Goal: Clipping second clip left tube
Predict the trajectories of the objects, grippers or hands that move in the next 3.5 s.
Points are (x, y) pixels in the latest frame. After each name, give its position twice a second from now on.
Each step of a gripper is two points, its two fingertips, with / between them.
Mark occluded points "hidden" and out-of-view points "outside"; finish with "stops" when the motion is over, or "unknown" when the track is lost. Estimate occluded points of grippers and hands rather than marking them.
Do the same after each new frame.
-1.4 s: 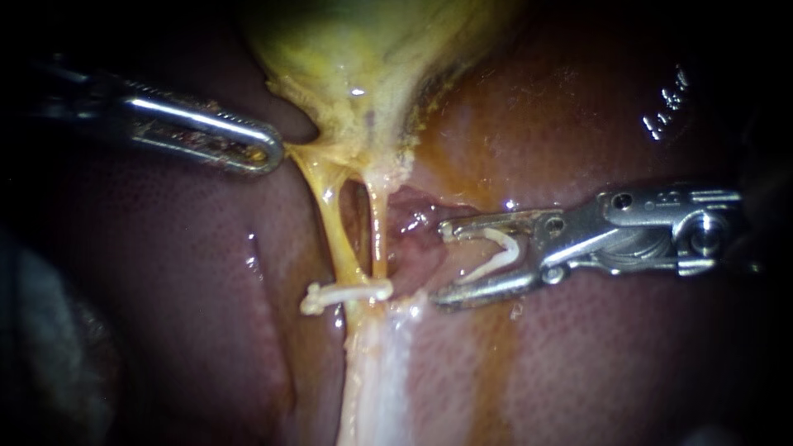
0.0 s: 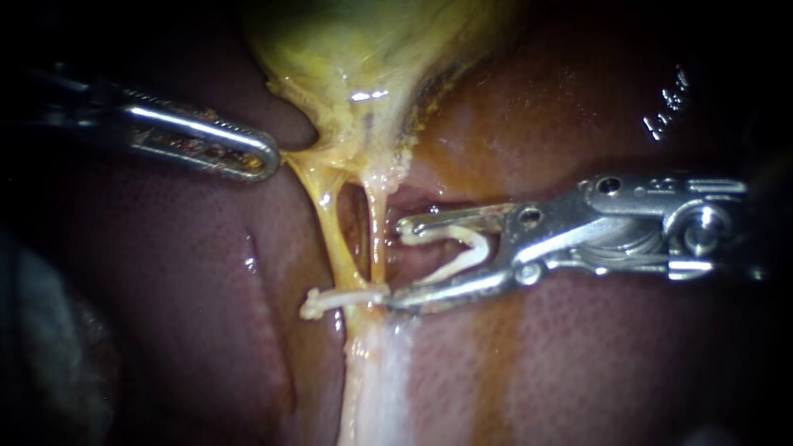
white V-shaped surgical clip: (447, 254) (420, 264) (408, 282) (401, 276) (372, 276) (349, 285) (329, 320) (322, 326)
white locked surgical clip: (343, 300) (342, 301) (344, 299) (344, 299) (346, 299) (344, 302) (327, 329) (323, 338)
yellow duct tube: (335, 238) (335, 238) (335, 238) (336, 238) (336, 238) (333, 240) (321, 255) (319, 260)
right gripper: (400, 228)/(388, 304) (372, 242)/(357, 313) (361, 263)/(346, 332) (359, 258)/(344, 321) (332, 257)/(316, 322) (309, 266)/(292, 332) (284, 300)/(269, 369) (274, 315)/(265, 359)

